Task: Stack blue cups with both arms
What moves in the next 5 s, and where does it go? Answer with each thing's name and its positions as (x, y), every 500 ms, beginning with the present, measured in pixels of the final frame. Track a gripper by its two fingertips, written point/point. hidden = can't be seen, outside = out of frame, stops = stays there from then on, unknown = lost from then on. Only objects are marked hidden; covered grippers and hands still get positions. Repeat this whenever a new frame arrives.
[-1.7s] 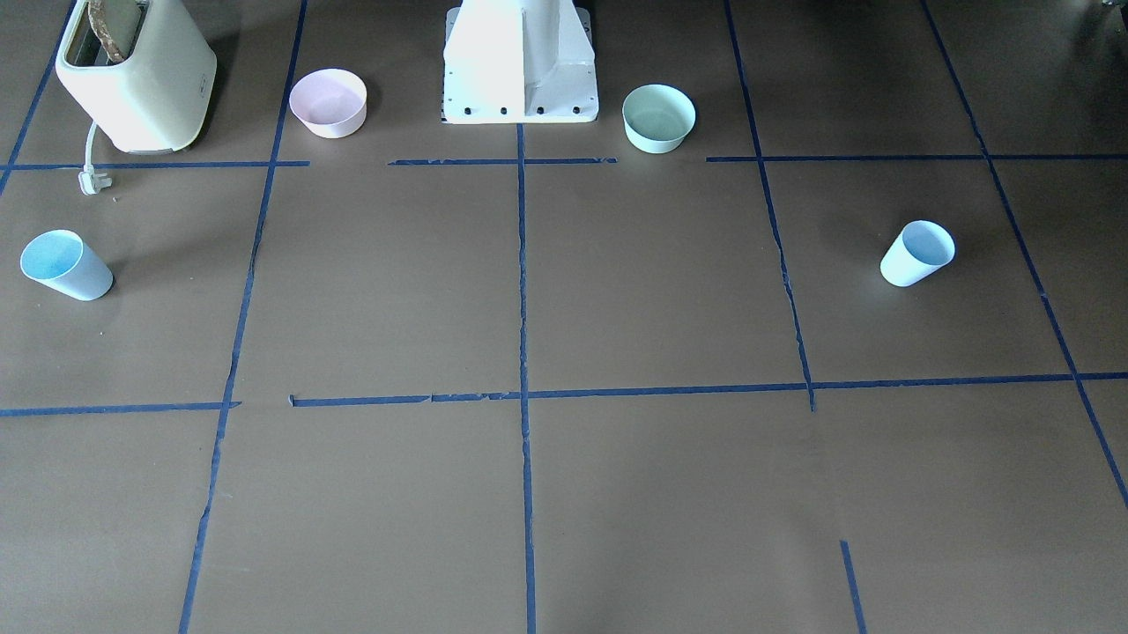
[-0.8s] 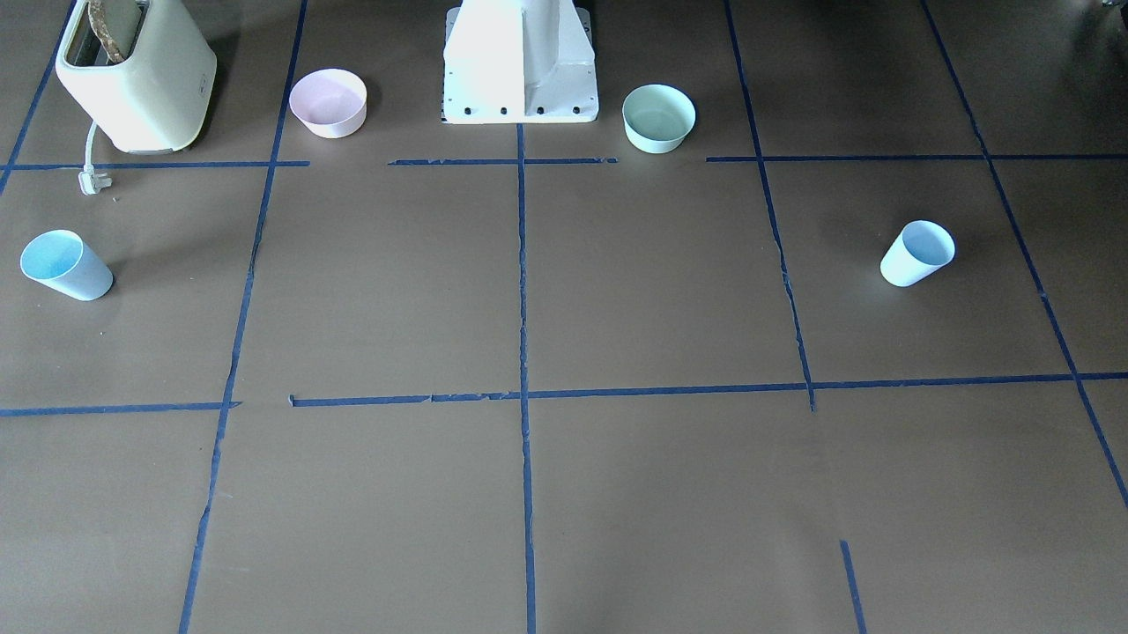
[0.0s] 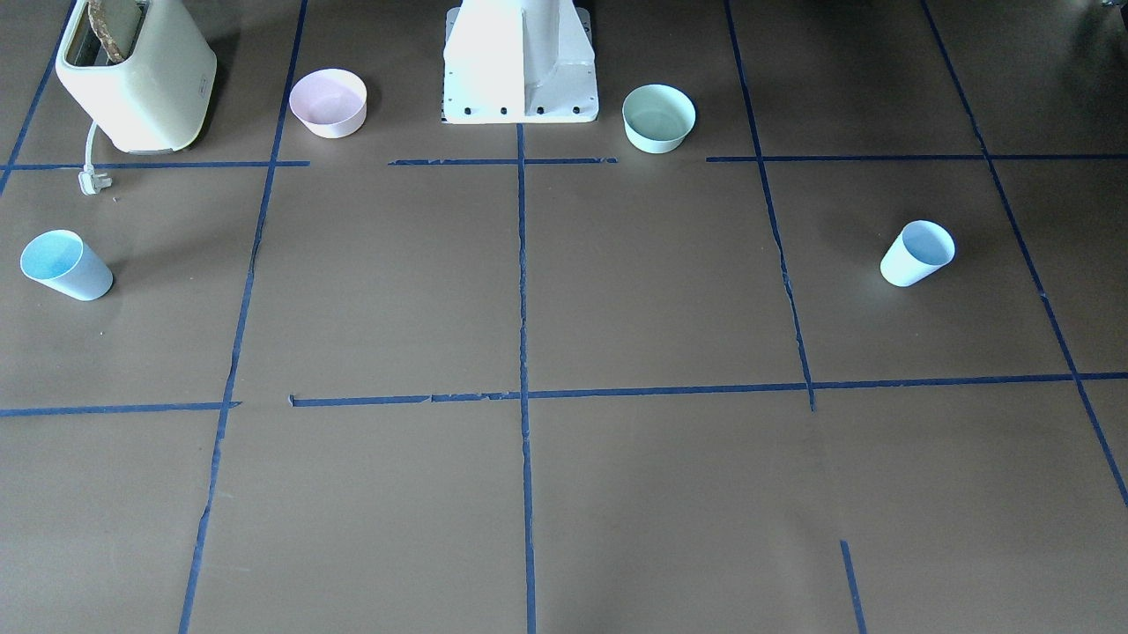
light blue cup: (916, 254) (916, 254) (916, 254) (916, 254) (916, 254) (916, 254) (853, 264) (684, 292) (593, 323) (538, 354) (509, 369)
robot's left gripper: outside outside (1089, 226)/(1029, 217) (1003, 229)/(949, 227) (981, 239)/(929, 237) (969, 252)/(921, 249) (915, 262)/(910, 262) (725, 289)/(724, 289) (561, 341)/(559, 341) (536, 365)/(534, 365) (543, 364)/(541, 364)

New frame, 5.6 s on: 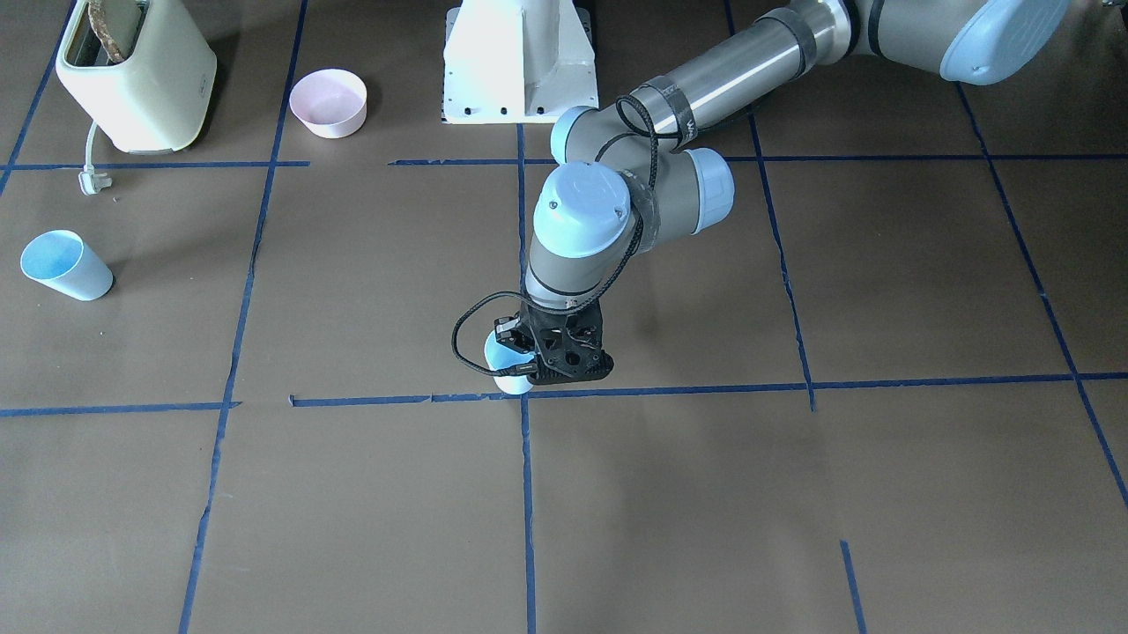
light blue cup: (511, 361) (515, 347) stops
light blue cup: (65, 264) (65, 264) (65, 264) (65, 264) (65, 264) (65, 264) (65, 264) (67, 265) (81, 266) (177, 264) (281, 271)
robot's left gripper: (541, 355)/(539, 355) (544, 342)/(542, 342) (549, 333)/(545, 334) (563, 321)/(513, 323) (576, 307)/(508, 306) (579, 307)/(511, 305) (579, 306)/(510, 305) (582, 304)/(513, 303) (591, 300)/(522, 297) (642, 294)/(575, 292) (701, 282)/(636, 281)
robot's right gripper: outside outside outside outside (13, 263)/outside (37, 253)/outside (53, 262)/outside (55, 278)/(8, 288) (59, 278)/(56, 279) (112, 276)/(110, 277) (309, 277)/(306, 278)

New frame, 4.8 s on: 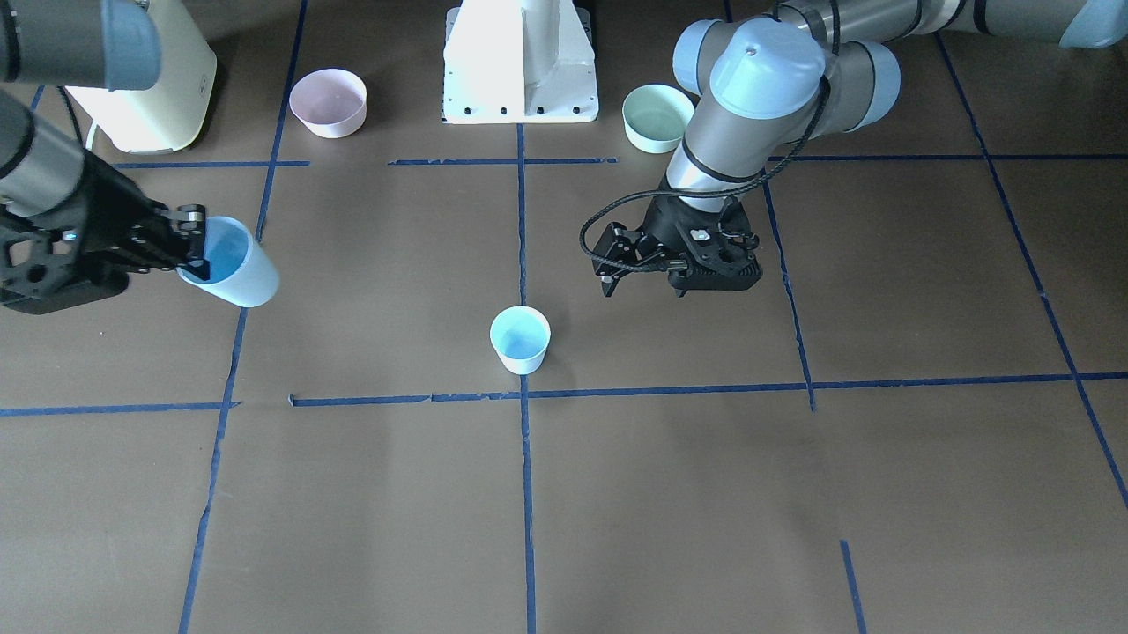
light blue cup: (231, 262) (347, 282) (462, 301) (523, 316) (521, 325) (520, 334) stops
robot's left gripper: (674, 291)/(608, 290) (721, 273)/(658, 272) (727, 271)/(663, 271) (726, 270)/(662, 269) (725, 266)/(661, 265) (724, 265)/(660, 263) (756, 263)/(692, 259) (947, 276)/(878, 262) outside/(1085, 277) outside outside
robot's right gripper: (205, 277)/(203, 277) (430, 301)/(427, 301) (504, 321)/(502, 321) (503, 322)/(501, 322) (497, 323)/(495, 323) (505, 324)/(487, 323) (476, 308)/(408, 305) (256, 310)/(179, 316) (50, 305)/outside outside outside

